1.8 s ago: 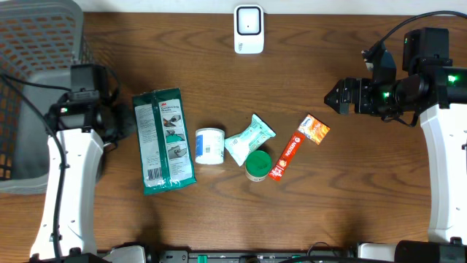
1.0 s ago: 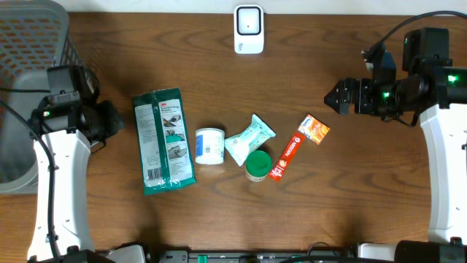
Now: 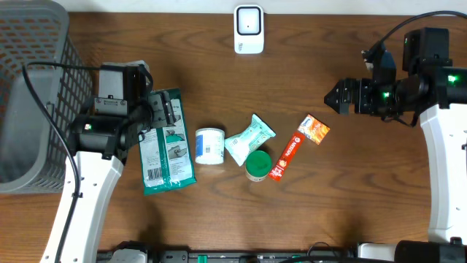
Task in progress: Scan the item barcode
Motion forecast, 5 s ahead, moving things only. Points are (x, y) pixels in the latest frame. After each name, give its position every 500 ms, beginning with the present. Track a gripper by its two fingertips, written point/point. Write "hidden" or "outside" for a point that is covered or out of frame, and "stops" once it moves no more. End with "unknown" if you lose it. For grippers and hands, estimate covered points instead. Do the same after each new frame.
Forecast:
small orange packet: (314, 129) (314, 129) (314, 129) (314, 129) (314, 129) (313, 129) (312, 129) (311, 128) (306, 126) (302, 114) (275, 116)
robot's right gripper: (327, 99)/(361, 103) (327, 90)/(361, 96) (346, 112)/(346, 112) (338, 114)/(340, 114) (324, 111)/(352, 112) (319, 120)/(337, 122) (313, 126)/(326, 129) (319, 130)/(319, 130) (320, 129)/(320, 129) (314, 113)/(314, 113) (279, 120)/(279, 120)

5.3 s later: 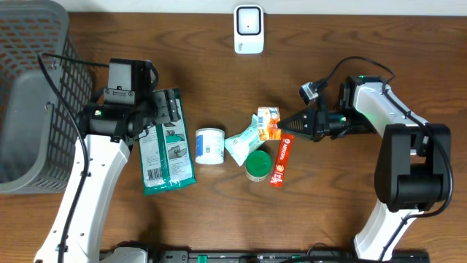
small orange packet: (269, 123) (262, 130) (259, 130) (258, 129) (258, 130) (259, 130) (260, 131) (262, 125) (276, 109) (319, 91) (319, 91)
robot's left gripper: (147, 93)/(179, 90) (99, 96)/(130, 84) (88, 98)/(125, 83) stops
robot's right gripper: (279, 125)/(279, 125) (275, 128)/(275, 128) (269, 130)/(269, 130) (269, 129)/(269, 129) (268, 129)/(268, 129) (269, 130)/(269, 130) (272, 130)/(272, 130) (270, 123)/(270, 123) (293, 100)/(293, 100) (324, 67)/(340, 66) (328, 82)/(350, 83)

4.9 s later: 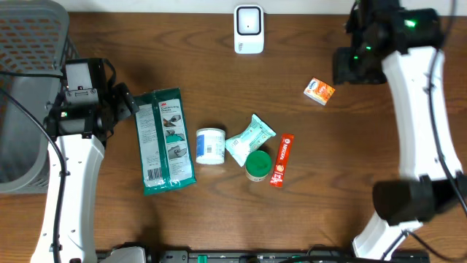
small orange packet: (319, 91) (319, 91) (319, 91) (319, 91) (318, 92) (317, 93) (315, 94) (316, 94) hidden (298, 48) (279, 10)
robot's right gripper: (334, 78)/(358, 78) (299, 94)/(316, 90) (310, 96)/(322, 88) (311, 94)/(323, 87) (309, 102)/(320, 95) (312, 101)/(320, 96) (307, 100)/(317, 93) (311, 100)/(321, 93) (317, 98)/(317, 98) (303, 68)/(303, 68) (278, 10)/(278, 10)

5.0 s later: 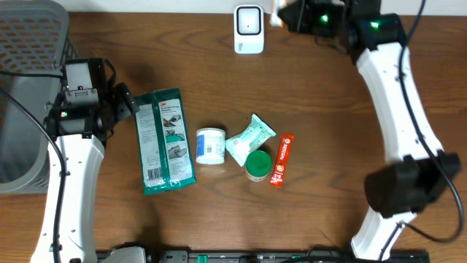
small orange packet: (279, 10) (255, 8) (258, 4) (253, 11) (249, 16) (257, 17) (278, 16) (299, 14) (354, 65) (409, 123) (413, 143)
robot's right gripper: (278, 10)/(278, 10) (257, 13)/(257, 13) (258, 12)/(258, 12) (251, 18)/(251, 18) (249, 18)/(249, 18) (250, 19)/(250, 19) (247, 10)/(247, 10) (273, 9)/(273, 9) (356, 71)/(356, 71) (405, 118)/(405, 118) (408, 139)/(408, 139)

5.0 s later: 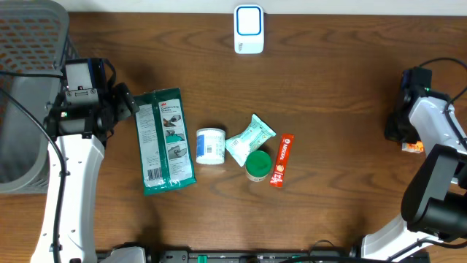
red Nescafe stick sachet: (282, 160) (282, 160) (282, 160) (282, 160) (282, 160) (282, 160) (281, 159) (280, 157) (275, 133) (270, 110) (269, 132)
robot's right gripper: (408, 139)/(408, 139) (396, 139)/(421, 143) (374, 118)/(404, 122) (320, 122)/(327, 125) (282, 146)/(295, 151) (273, 167)/(285, 172) (275, 169)/(283, 172) (280, 170)/(280, 170) (285, 129)/(285, 129) (271, 123)/(271, 123) (269, 143)/(269, 143)

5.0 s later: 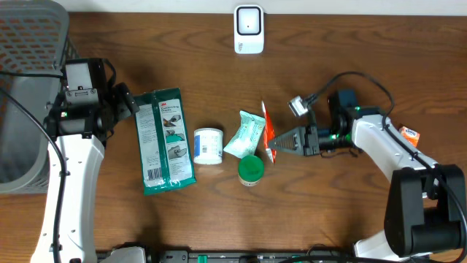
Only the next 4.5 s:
red Nescafe stick sachet: (269, 132) (269, 156) (278, 153) (284, 152) (285, 152) (285, 152) (285, 153) (283, 149) stops
robot's right gripper: (269, 143)/(269, 143) (270, 168)/(270, 168) (283, 161)/(283, 163) (283, 149)/(294, 164) (297, 137)/(323, 145) (282, 140)/(302, 137) (278, 146)/(291, 144) (276, 145)/(276, 145) (286, 141)/(291, 142) (281, 143)/(294, 142)

